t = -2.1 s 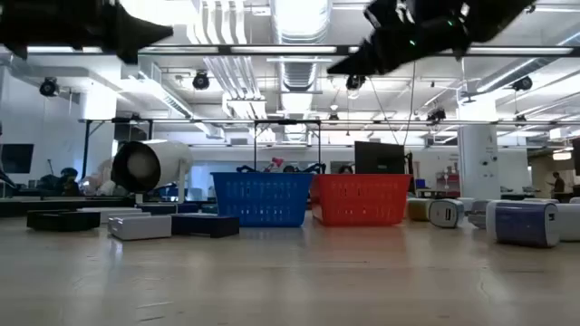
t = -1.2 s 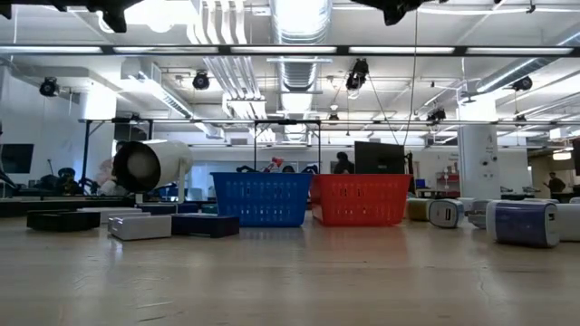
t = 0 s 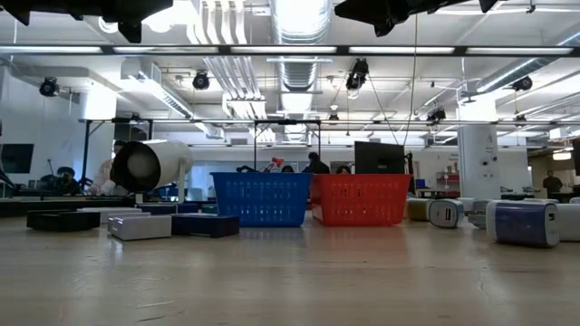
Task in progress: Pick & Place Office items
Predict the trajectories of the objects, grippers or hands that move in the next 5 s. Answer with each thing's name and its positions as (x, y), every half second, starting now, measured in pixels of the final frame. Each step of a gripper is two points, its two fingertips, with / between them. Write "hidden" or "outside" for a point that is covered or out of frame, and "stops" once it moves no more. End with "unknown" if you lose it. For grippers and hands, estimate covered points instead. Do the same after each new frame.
robot's left gripper: (174, 4)/(174, 3) (174, 4)/(174, 3) (174, 7)/(174, 5) (179, 16)/(178, 15) (183, 33)/(182, 32) (178, 41)/(178, 40) (178, 42)/(177, 41) (178, 37)/(177, 36) (181, 36)/(181, 35) (204, 14)/(204, 12) (200, 21)/(199, 20)
robot's right gripper: (334, 13)/(334, 13) (334, 16)/(334, 16) (335, 21)/(335, 21) (335, 22)/(335, 22) (339, 39)/(339, 39) (366, 66)/(366, 66) (405, 105)/(405, 105) (402, 103)/(402, 103) (368, 79)/(368, 79) (301, 38)/(301, 38) (313, 50)/(313, 50)

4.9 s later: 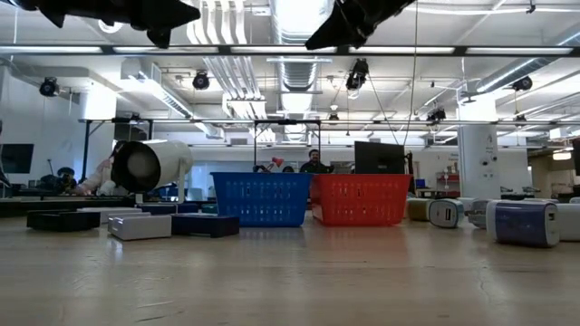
olive-yellow USB charger: (420, 209) (420, 209) (420, 209) (420, 209) (420, 209) (420, 209) (418, 209) (411, 209) (403, 209) stops
robot's left gripper: (200, 17)/(200, 16) (199, 24)/(198, 23) (196, 38)/(196, 36) (197, 38)/(196, 36) (196, 37)/(196, 35) (195, 28)/(194, 27) (194, 27)/(194, 26) (191, 28)/(190, 27) stops
robot's right gripper: (308, 48)/(308, 48) (341, 92)/(341, 92) (395, 123)/(395, 123) (426, 155)/(426, 155) (451, 179)/(451, 180) (445, 181)/(448, 187) (423, 207)/(429, 209) (383, 175)/(390, 182) (394, 183)/(401, 189) (393, 184)/(400, 189) (403, 192)/(409, 196)

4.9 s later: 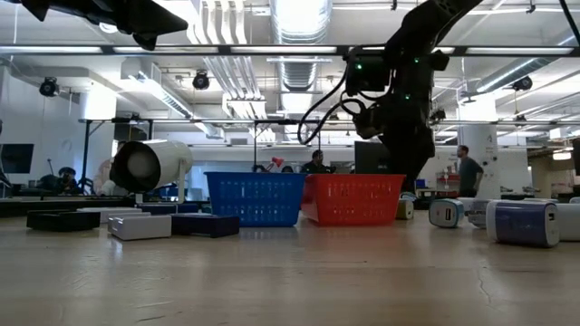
red plastic basket: (352, 199) (352, 199) (347, 199) (343, 198) stops
robot's right gripper: (399, 189)/(405, 193) (396, 195)/(402, 199) (406, 218)/(411, 220) (376, 201)/(382, 202) (376, 198)/(380, 200) (379, 200)/(384, 202) (392, 204)/(396, 205) (394, 202)/(395, 202) (393, 202)/(394, 202) (392, 202)/(395, 205) (403, 218)/(407, 222)

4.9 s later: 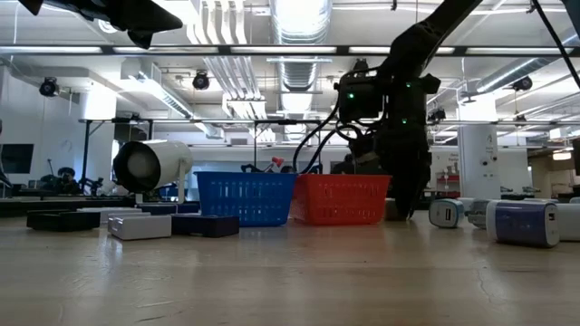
olive-yellow USB charger: (395, 209) (394, 209) (394, 209) (394, 209) (377, 171) (357, 137) (340, 128) (330, 165) hidden hidden hidden
robot's right gripper: (406, 219)/(410, 222) (391, 215)/(395, 219) (393, 219)/(396, 220) (393, 219)/(394, 220) (379, 177)/(379, 179) (357, 141)/(358, 145) (330, 126)/(330, 132) (321, 121)/(321, 130) (323, 125)/(324, 139) (380, 172)/(379, 174) (331, 96)/(336, 101)

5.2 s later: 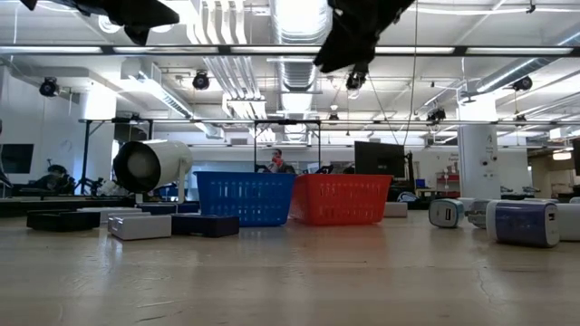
robot's left gripper: (181, 21)/(181, 20) (176, 82)/(175, 81) (165, 104)/(164, 103) (167, 105)/(167, 104) (165, 122)/(164, 121) (152, 154)/(152, 153) (149, 143)/(149, 143) (153, 139)/(153, 139) (133, 170)/(134, 170) (137, 165)/(137, 164) (130, 180)/(131, 180)
robot's right gripper: (314, 62)/(320, 71) (325, 104)/(329, 111) (326, 104)/(330, 113) (352, 134)/(355, 140) (361, 137)/(363, 144) (358, 150)/(360, 155) (350, 148)/(352, 153) stops

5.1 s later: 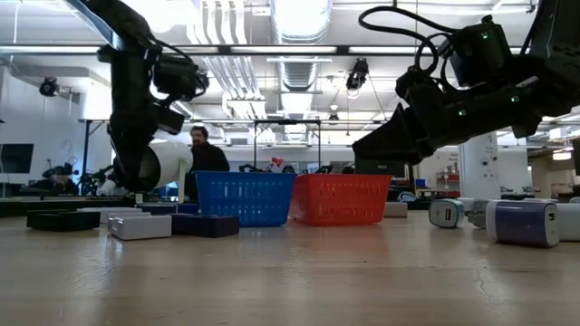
robot's left gripper: (132, 182)/(133, 182) (157, 178)/(158, 178) (155, 188)/(154, 188) (155, 196)/(154, 196) (154, 206)/(152, 208) (155, 204)/(153, 207) (154, 204)/(152, 207) (150, 203)/(149, 207) (159, 207)/(156, 212) (154, 213)/(152, 215) (155, 210)/(153, 212)

